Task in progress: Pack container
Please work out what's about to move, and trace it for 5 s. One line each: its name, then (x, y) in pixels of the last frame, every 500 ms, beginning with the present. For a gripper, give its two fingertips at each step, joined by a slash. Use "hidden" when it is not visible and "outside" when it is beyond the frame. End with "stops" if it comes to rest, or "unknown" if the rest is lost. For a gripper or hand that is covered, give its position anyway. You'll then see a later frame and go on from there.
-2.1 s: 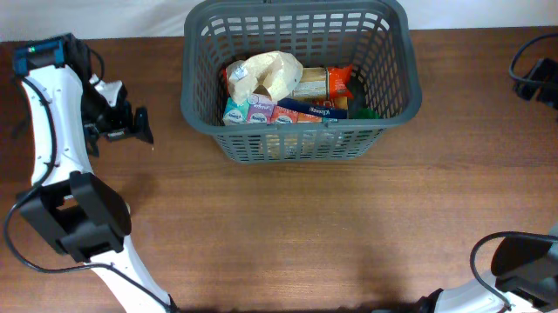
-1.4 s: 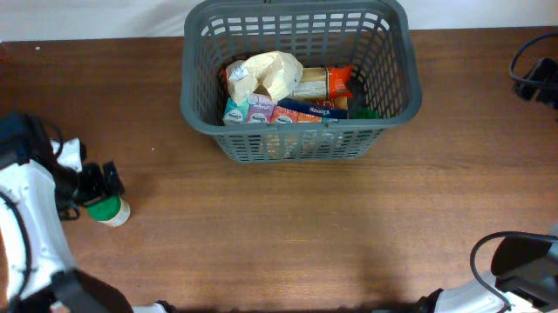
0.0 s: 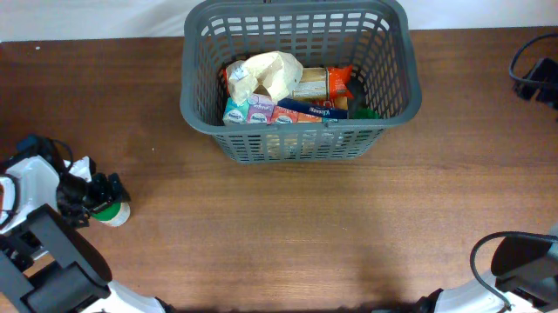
green-lidded white jar: (109, 210) (110, 210) (105, 200) (96, 185) (163, 37) hidden hidden (358, 94) stops
robot's left gripper: (92, 219)/(125, 200) (101, 223)/(133, 204) (105, 220)/(129, 206) (92, 197)/(114, 183) (111, 14)/(144, 23) (313, 18)/(324, 49) (369, 37)/(369, 66) (326, 6)/(351, 49) (109, 34)/(162, 36) (55, 73)/(106, 64) (55, 73)/(107, 64)
robot's right gripper: (519, 88)/outside (519, 88)/outside (519, 88)/outside (519, 88)/outside (519, 88)/outside (519, 88)/outside (519, 88)/outside (519, 88)/outside (519, 88)/outside (519, 88)/outside (500, 79)/(554, 98)

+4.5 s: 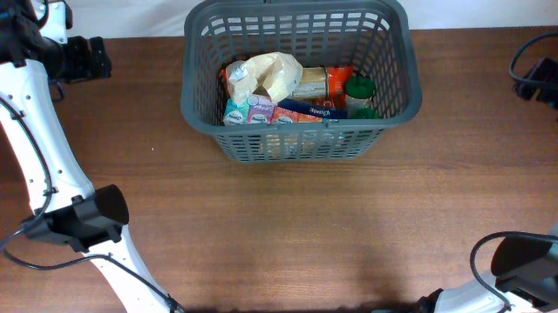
robot's left gripper: (55, 73)/(106, 64) (55, 73)/(107, 64) (55, 73)/(106, 63) (55, 73)/(106, 63) (55, 73)/(106, 63) (55, 73)/(107, 63) (112, 125)/(167, 126) (124, 167)/(185, 176) (151, 190)/(201, 197) (157, 192)/(205, 198) (157, 192)/(205, 198)
robot's right gripper: (519, 88)/outside (500, 79)/(554, 98) (470, 164)/(532, 172) (417, 199)/(458, 208) (411, 203)/(450, 212) stops

